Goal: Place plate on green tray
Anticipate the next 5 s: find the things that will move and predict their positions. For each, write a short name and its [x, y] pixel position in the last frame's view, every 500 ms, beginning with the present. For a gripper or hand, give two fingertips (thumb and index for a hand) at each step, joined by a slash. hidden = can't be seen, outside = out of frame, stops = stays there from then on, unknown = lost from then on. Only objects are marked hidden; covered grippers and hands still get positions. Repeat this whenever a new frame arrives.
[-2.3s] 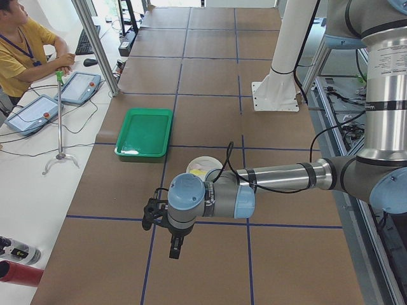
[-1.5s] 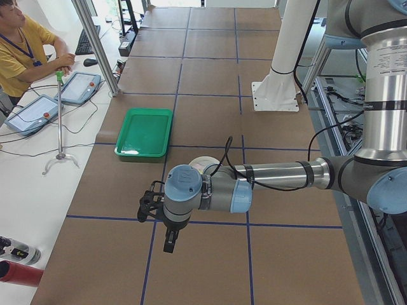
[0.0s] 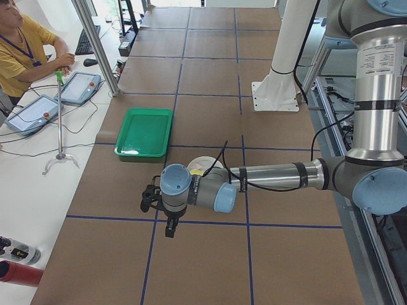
black robot gripper: [169, 237]/[170, 233] [177, 221]/[178, 217] [186, 206]/[186, 201] [192, 193]/[192, 188] [192, 188]/[193, 184] [195, 191]/[196, 186] [198, 192]/[198, 187] [200, 191]/[201, 186] [202, 189]/[204, 186] [187, 186]/[189, 182] [171, 180]/[173, 177]

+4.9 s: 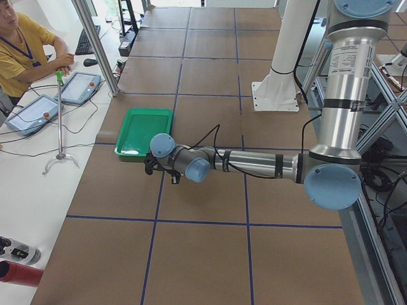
black robot gripper: [175, 184]/[177, 180] [148, 162]/[149, 158] [134, 149]/[136, 145] [136, 146]/[137, 142] [137, 142]/[139, 139] [134, 145]/[135, 141] [130, 155]/[133, 150] [131, 197]/[135, 193] [147, 218]/[150, 214] [170, 225]/[173, 221] [178, 230]/[180, 226]
human hand on the left: [72, 55]/[74, 60] [51, 37]/[56, 40] [34, 26]/[40, 27] [21, 24]/[26, 23] [8, 22]/[13, 18] [7, 22]/[12, 18] [6, 22]/[11, 18] [6, 22]/[10, 17] [7, 23]/[11, 19] [10, 25]/[13, 23] [14, 24]/[17, 20]

